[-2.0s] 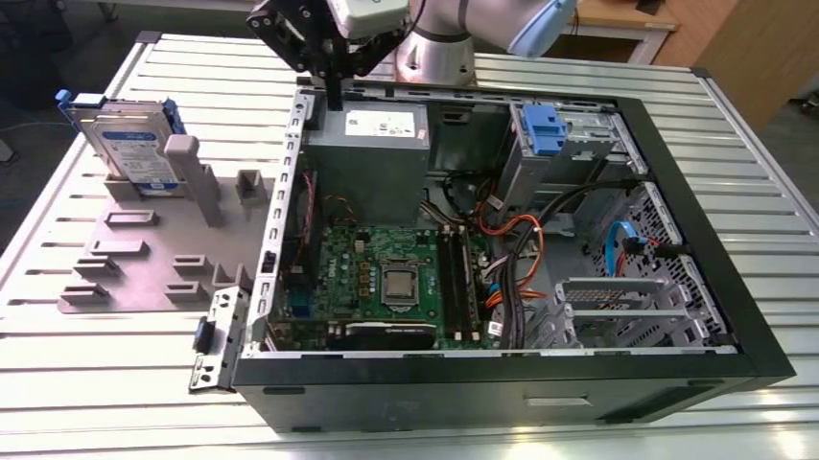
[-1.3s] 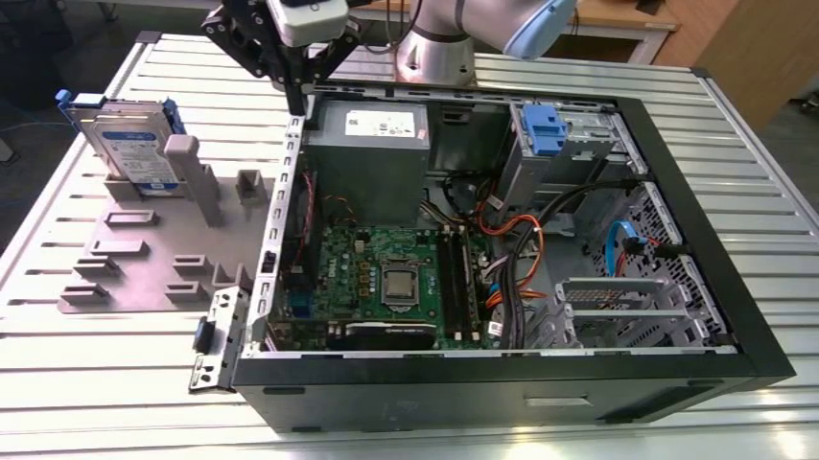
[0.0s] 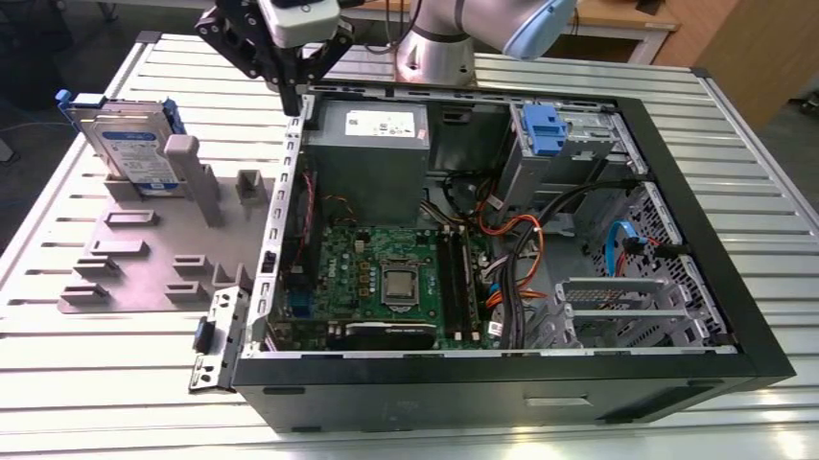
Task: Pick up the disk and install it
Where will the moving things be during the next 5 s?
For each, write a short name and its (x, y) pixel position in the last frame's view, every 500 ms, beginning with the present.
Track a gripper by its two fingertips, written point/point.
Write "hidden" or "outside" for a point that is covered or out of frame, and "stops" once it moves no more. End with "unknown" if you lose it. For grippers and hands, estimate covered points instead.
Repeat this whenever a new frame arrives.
gripper: (299, 110)/(298, 110) (296, 110)/(295, 110) (293, 111)/(292, 111) (291, 111)/(290, 111) (289, 111)/(288, 111) (289, 111)/(288, 111) (288, 111)/(288, 111) (287, 111)/(286, 111) (283, 110)/(283, 110) (281, 105)/(281, 105) (269, 104)/(268, 104)

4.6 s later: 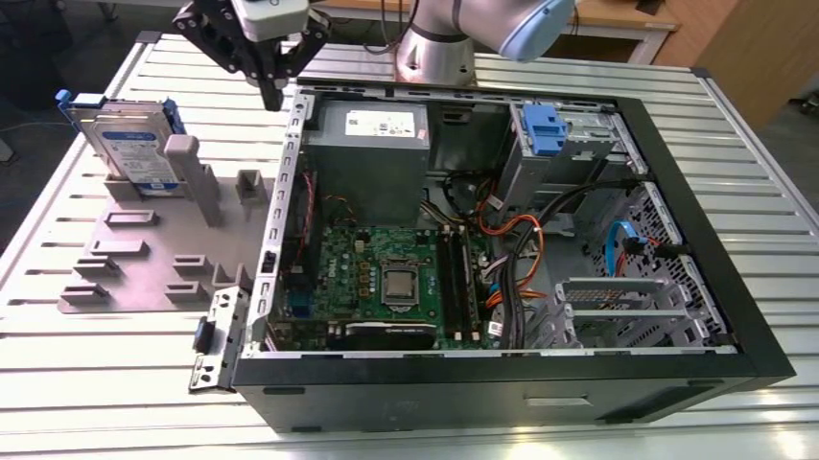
gripper: (280, 105)/(279, 105) (268, 104)/(268, 104) (268, 104)/(267, 104) (267, 104)/(266, 104) (265, 104)/(264, 104) stops

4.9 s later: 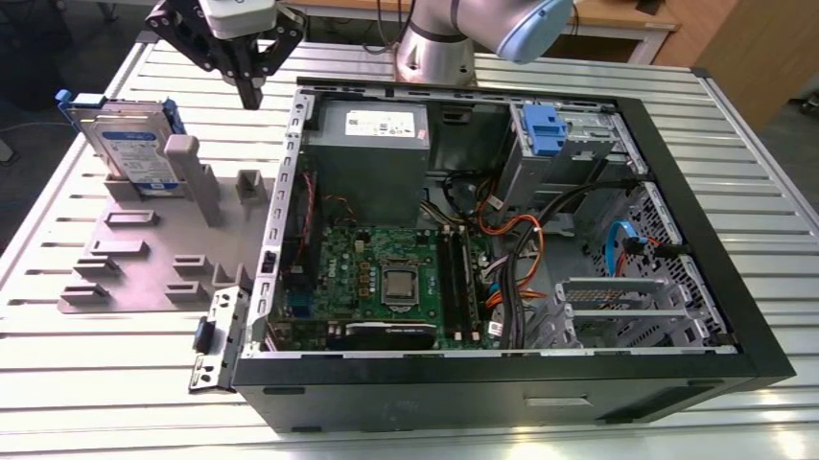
gripper: (259, 103)/(258, 103) (256, 103)/(256, 103) (256, 103)/(255, 103) (255, 103)/(255, 103) (255, 103)/(255, 103) (254, 102)/(253, 102) (249, 102)/(249, 102) (244, 102)/(243, 102) (242, 102)/(241, 102) stops

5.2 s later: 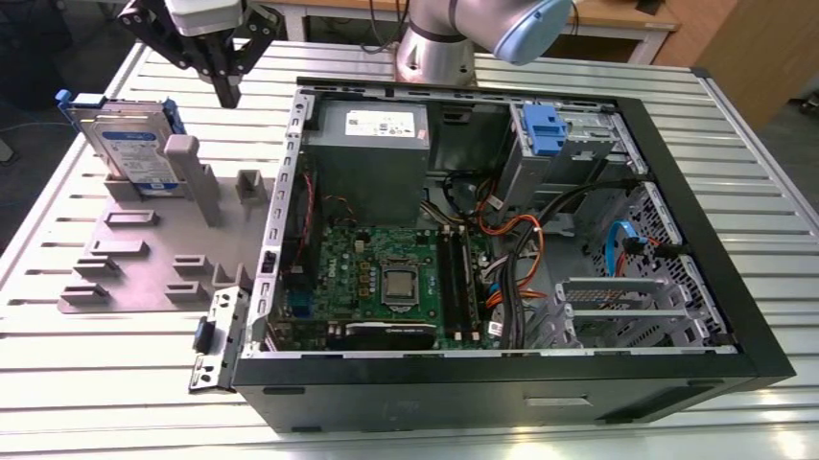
gripper: (237, 102)/(236, 101) (236, 101)/(235, 101) (230, 102)/(229, 102) (229, 102)/(229, 102) (225, 101)/(225, 101) (214, 99)/(213, 99) (207, 99)/(206, 99) (200, 99)/(199, 99) (195, 99)/(194, 99) (191, 99)/(190, 99) (187, 99)/(186, 99)

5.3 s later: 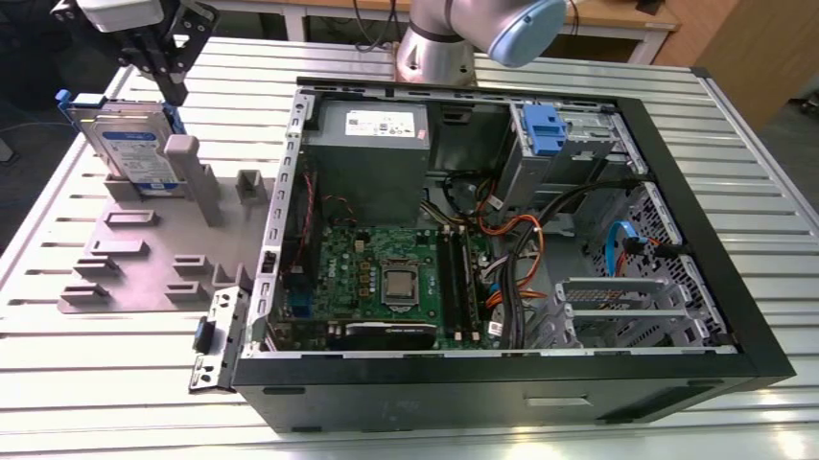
gripper: (184, 99)/(183, 99) (181, 99)/(180, 99) (181, 99)/(180, 99) (181, 99)/(180, 99) (175, 99)/(175, 99) (158, 98)/(157, 98) (141, 95)/(140, 95) (124, 94)/(123, 94) stops

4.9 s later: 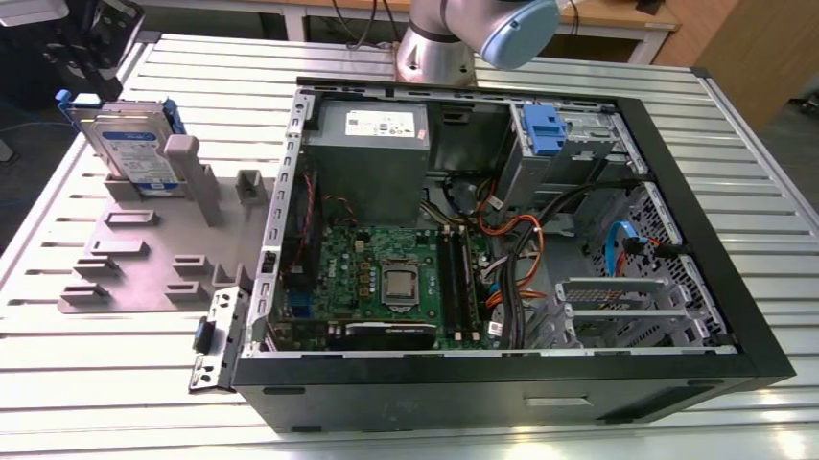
gripper: (118, 94)/(117, 94) (114, 94)/(113, 94) (102, 93)/(101, 93) (97, 89)/(96, 89) (90, 88)/(89, 88) stops

